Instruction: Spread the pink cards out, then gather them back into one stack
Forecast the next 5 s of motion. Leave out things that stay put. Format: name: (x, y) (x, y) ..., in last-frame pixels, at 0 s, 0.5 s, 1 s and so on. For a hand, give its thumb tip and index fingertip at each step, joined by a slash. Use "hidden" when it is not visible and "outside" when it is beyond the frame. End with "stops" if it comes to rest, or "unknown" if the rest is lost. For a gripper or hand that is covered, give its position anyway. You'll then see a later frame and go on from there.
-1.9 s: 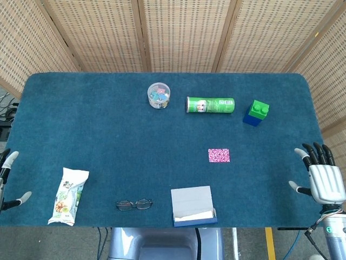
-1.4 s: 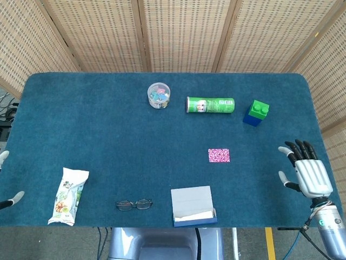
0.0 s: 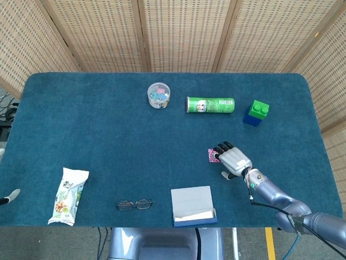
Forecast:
pink patterned card: (219, 155) (221, 156) (229, 156) (241, 156) (247, 156) (248, 156) hidden (248, 156) stops
pink patterned card: hidden hidden hidden (226, 155) (226, 155) (226, 155) (226, 156) (227, 159) (228, 167) (228, 172) (228, 172)
right robot hand: (222, 173)/(215, 155) (227, 173)/(219, 157) (235, 173)/(227, 157) (247, 174)/(240, 157) (251, 173)/(244, 156) (246, 171)/(238, 155) (238, 171)/(230, 155) (237, 176)/(228, 160) (239, 183)/(229, 167) (240, 185)/(229, 167) (245, 179)/(235, 156)

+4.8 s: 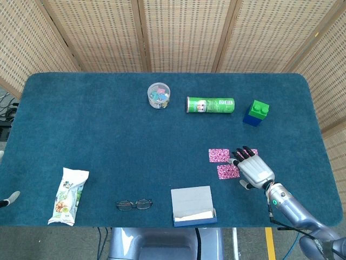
right robot hand: (241, 181)/(229, 161) (251, 176)/(244, 148) (230, 171)/(225, 150) (221, 164)/(218, 147) (223, 162)/(220, 146) (224, 162)/(221, 147) (225, 162)/(222, 147) (225, 162)/(223, 147) (225, 162)/(223, 147) (226, 162)/(223, 148) (230, 158)/(227, 145)

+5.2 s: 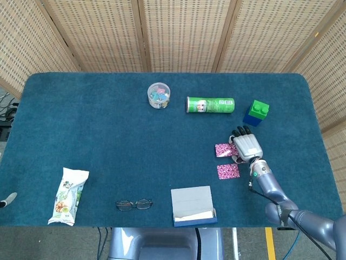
pink patterned card: (227, 150) (241, 152) (251, 156) stops
right robot hand: (232, 157)/(230, 143) (247, 159)/(245, 145) (257, 163)/(254, 149) (257, 162)/(254, 149) (258, 162)/(254, 146) (249, 167)/(245, 151) (239, 173)/(235, 158) (235, 177)/(231, 162) stops

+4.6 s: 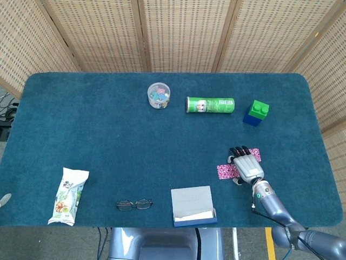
pink patterned card: (228, 172) (228, 172) (228, 172) (228, 172) (228, 171) (228, 171) (230, 170) (237, 158) (248, 153) (249, 154) (250, 156)
right robot hand: (233, 179)/(229, 162) (234, 179)/(230, 163) (234, 178)/(230, 163) (234, 178)/(231, 163) (234, 178)/(231, 163) (234, 177)/(231, 163) (236, 175)/(233, 161) (243, 165)/(241, 150) (253, 160)/(251, 145) (255, 161)/(253, 147) (256, 161)/(254, 146)

